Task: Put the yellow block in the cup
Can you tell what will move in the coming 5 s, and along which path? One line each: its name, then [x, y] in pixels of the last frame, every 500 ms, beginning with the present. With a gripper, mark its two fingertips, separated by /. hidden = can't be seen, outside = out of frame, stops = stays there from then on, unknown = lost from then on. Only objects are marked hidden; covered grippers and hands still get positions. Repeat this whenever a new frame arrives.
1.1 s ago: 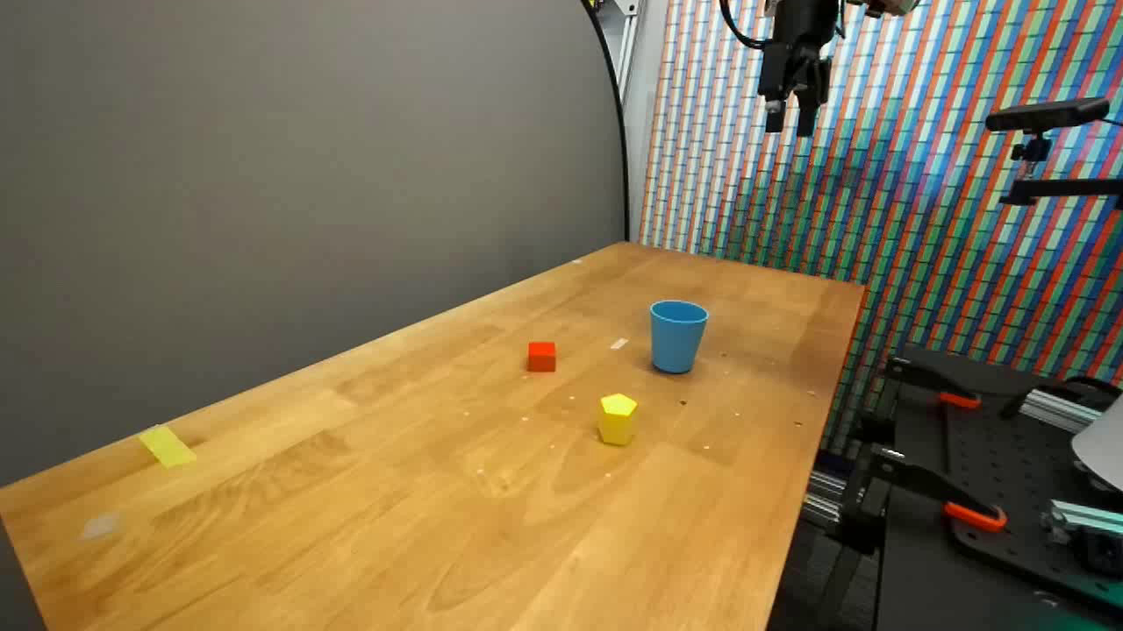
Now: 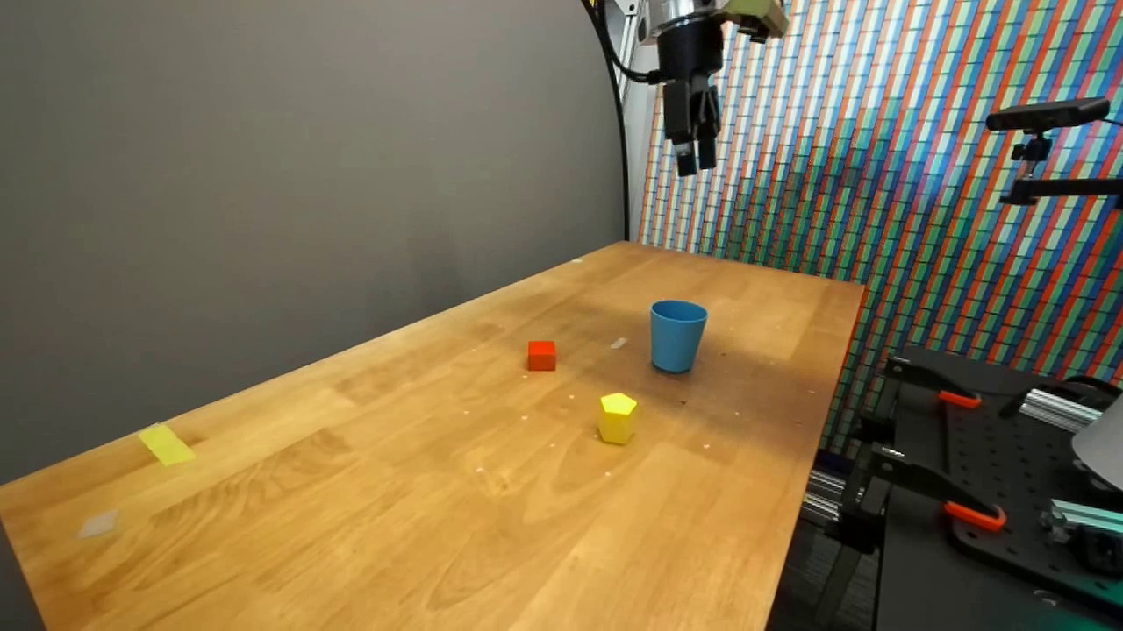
yellow block: [618, 419] [618, 419] [618, 419] [618, 419] [618, 419] [618, 419] [618, 419] [618, 419] [620, 419] [639, 416] [643, 354]
gripper: [708, 170]/[690, 177] [646, 273]/[644, 300] [599, 312]/[601, 345] [617, 307]/[629, 330] [651, 351]/[684, 372] [644, 356]/[679, 380] [566, 386]/[590, 420] [585, 418]/[604, 453] [595, 423]/[609, 458] [627, 427]/[635, 448] [619, 391]/[620, 411]

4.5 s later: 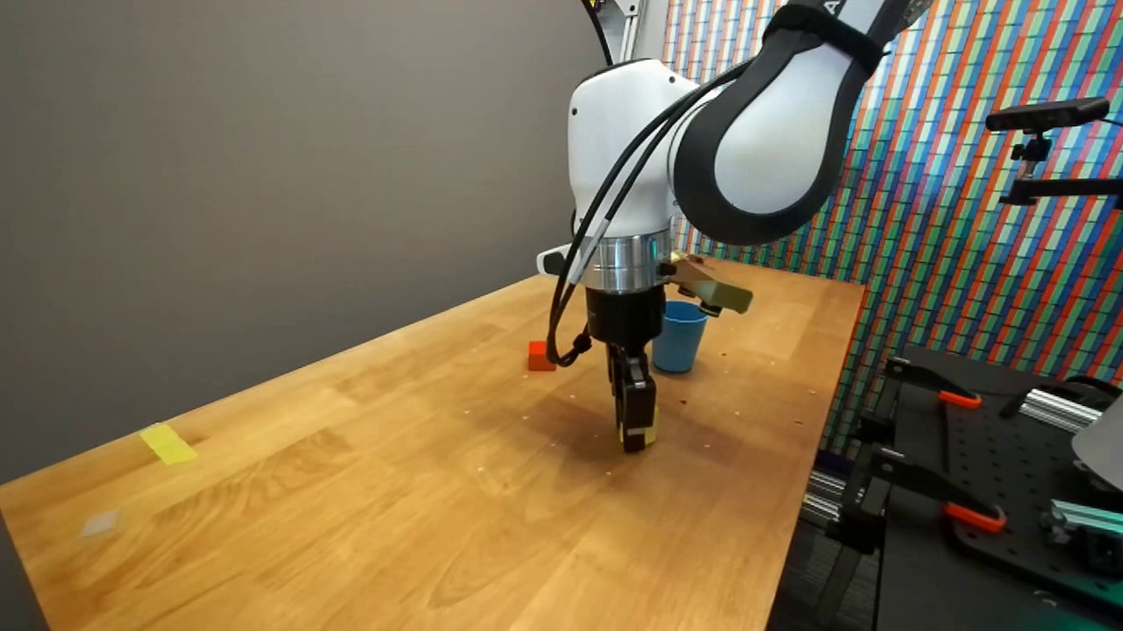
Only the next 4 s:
yellow block: [639, 421] [643, 358] [647, 295] [658, 238] [683, 264] [689, 293] hidden hidden hidden
gripper: [625, 427]/[632, 448] [620, 396]/[622, 417] [629, 307]/[621, 323] [650, 232]/[635, 244] [680, 269]/[662, 281] [689, 280]/[668, 291] [699, 270]/[656, 290] [669, 304]/[631, 321] [663, 345]/[630, 369]

